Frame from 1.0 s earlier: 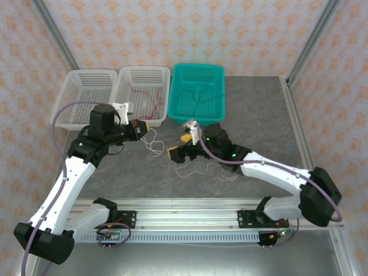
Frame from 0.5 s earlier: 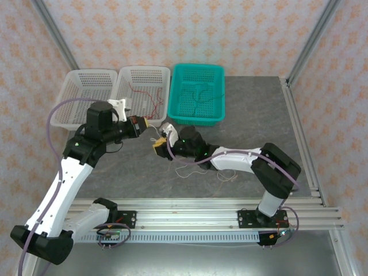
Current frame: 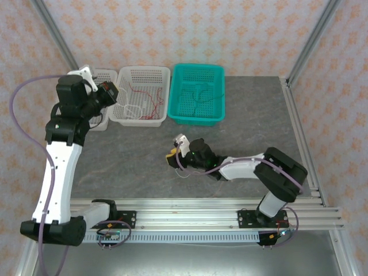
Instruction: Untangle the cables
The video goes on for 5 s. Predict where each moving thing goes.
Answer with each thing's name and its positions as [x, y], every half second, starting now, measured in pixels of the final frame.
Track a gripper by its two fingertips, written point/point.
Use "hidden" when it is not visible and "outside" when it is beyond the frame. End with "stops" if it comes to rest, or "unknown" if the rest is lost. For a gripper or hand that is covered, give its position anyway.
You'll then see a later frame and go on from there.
white cable: [129, 109] [116, 109] [102, 110] [89, 111] stops
white cable: [208, 172] [208, 172] [208, 172] [208, 172] [208, 172] [208, 172] [210, 168] [199, 152] [154, 112] [91, 59] [88, 82]
robot's left gripper: [114, 86]/[114, 86] [79, 71]/[79, 71] [78, 88]/[91, 76] [134, 116]/[149, 111] [172, 159]/[186, 157] [176, 170]/[182, 170] [182, 163]/[182, 163] [183, 133]/[183, 133] [138, 85]/[138, 85] [56, 23]/[56, 23] [63, 47]/[63, 47]
robot's right gripper: [167, 157]/[172, 152] [177, 149]/[189, 138] [193, 144]/[209, 138] [206, 138]/[223, 139] [208, 137]/[225, 139] [212, 138]/[229, 140] [209, 143]/[225, 144] [212, 163]/[216, 163] [216, 155]/[222, 156] [218, 150]/[230, 152] [220, 151]/[233, 153]

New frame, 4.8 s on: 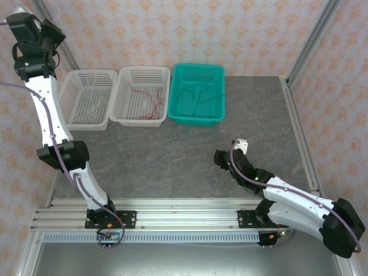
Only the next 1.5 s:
white cable: [83, 68] [95, 103] stops
robot's left gripper: [52, 28]/[52, 28] [82, 98]/[85, 96] [59, 89]/[75, 72] [98, 127]/[120, 122]
robot's right gripper: [219, 151]/[232, 153] [220, 151]/[233, 153] [226, 143]/[243, 146] [264, 128]/[282, 137]

